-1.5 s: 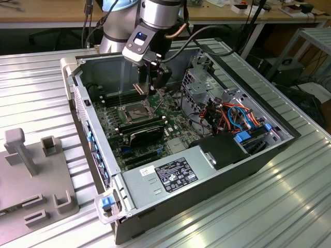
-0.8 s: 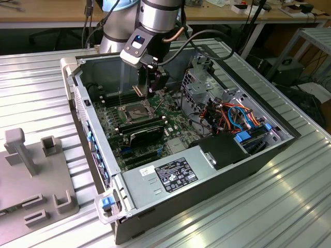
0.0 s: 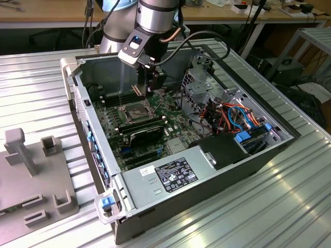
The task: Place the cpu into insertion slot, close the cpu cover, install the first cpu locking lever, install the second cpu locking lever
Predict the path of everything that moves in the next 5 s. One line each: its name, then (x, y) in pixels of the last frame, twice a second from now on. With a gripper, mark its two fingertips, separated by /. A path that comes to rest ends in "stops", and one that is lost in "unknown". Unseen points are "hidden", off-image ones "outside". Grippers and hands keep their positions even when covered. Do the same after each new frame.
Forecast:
square CPU chip: (141, 89) (140, 90) (139, 91) (138, 93) (137, 94) (137, 96) (137, 97) (136, 99) (135, 102) (135, 106) (135, 108)
gripper: (149, 95)/(142, 85) (147, 95)/(140, 85) (146, 95)/(140, 84) (144, 97)/(137, 87) (143, 100)/(137, 90) (144, 101)/(138, 91) (144, 103)/(137, 92) (143, 105)/(137, 95) (142, 108)/(136, 98) (141, 111)/(135, 101) (141, 114)/(135, 104)

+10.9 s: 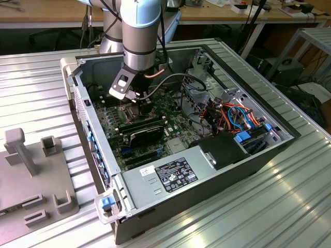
gripper: (142, 116)/(136, 105) (142, 116)/(136, 105) (142, 116)/(136, 105) (142, 116)/(136, 105) (142, 116)/(136, 104) (143, 113)/(136, 102) (142, 111)/(135, 99) (141, 110)/(134, 99) (140, 109)/(135, 101) (138, 105)/(137, 105) (138, 105)/(138, 105)

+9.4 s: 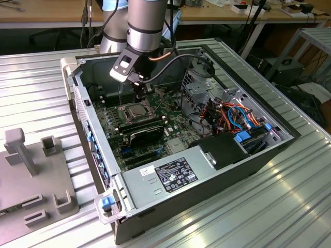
gripper: (138, 101)/(138, 101) (138, 100)/(138, 100) (139, 99)/(139, 99) (140, 99)/(140, 99) (141, 96)/(141, 96) (142, 93)/(142, 93) (145, 93)/(145, 92) (151, 91)/(151, 91) (153, 91)/(153, 91) (155, 90)/(155, 90) (158, 89)/(158, 89)

